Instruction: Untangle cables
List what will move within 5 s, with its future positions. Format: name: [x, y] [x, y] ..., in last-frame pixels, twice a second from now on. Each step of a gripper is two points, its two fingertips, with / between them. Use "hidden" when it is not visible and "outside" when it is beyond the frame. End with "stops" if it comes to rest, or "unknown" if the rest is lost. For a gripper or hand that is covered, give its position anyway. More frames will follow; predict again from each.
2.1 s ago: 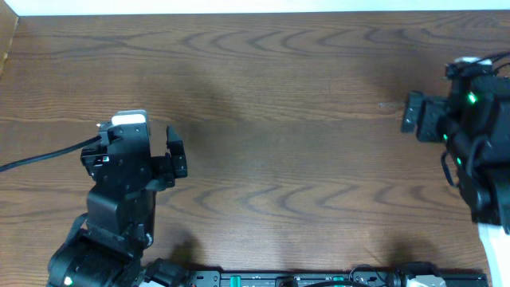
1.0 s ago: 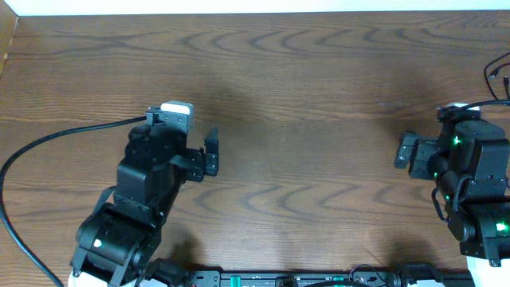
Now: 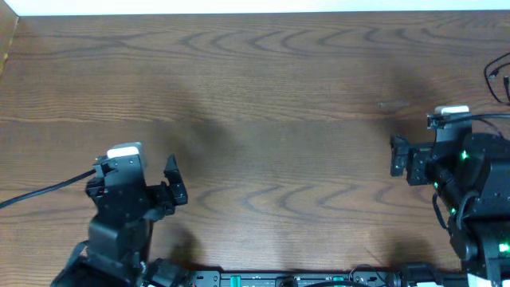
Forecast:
robot's left gripper: [120, 164]/[172, 158] [125, 163]/[176, 157] [125, 164]/[176, 158] [125, 164]/[176, 158] [125, 164]/[176, 158] [103, 183]/[154, 170] [91, 204]/[140, 185] [99, 208]/[144, 190] [102, 201]/[146, 183] [122, 182]/[161, 166] [123, 185]/[157, 165]
robot's right gripper: [392, 136]/[444, 132] [395, 138]/[446, 135] [397, 154]/[449, 152] stops

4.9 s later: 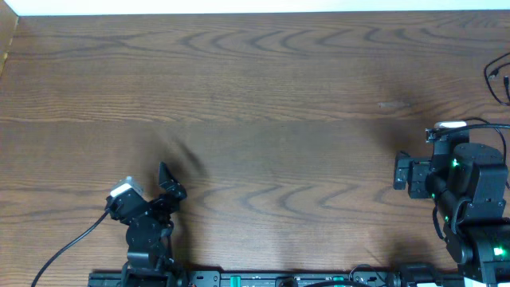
robot's left gripper: [126, 185]/[161, 166] [119, 177]/[152, 157] [124, 172]/[164, 158] [127, 169]/[170, 160] [140, 165]/[183, 162] stops
robot's right gripper: [398, 154]/[450, 152] [398, 154]/[450, 152] [398, 154]/[450, 152] [398, 154]/[450, 152] [398, 154]/[450, 152] [398, 154]/[450, 152] [398, 154]/[450, 152] [398, 154]/[450, 152] [401, 154]/[453, 152] [391, 149]/[441, 146] [391, 152]/[440, 151]

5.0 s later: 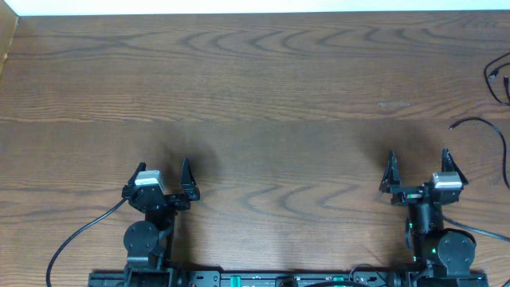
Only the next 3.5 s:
robot's right gripper: [391, 152]/[440, 151] [382, 160]/[427, 159] stops

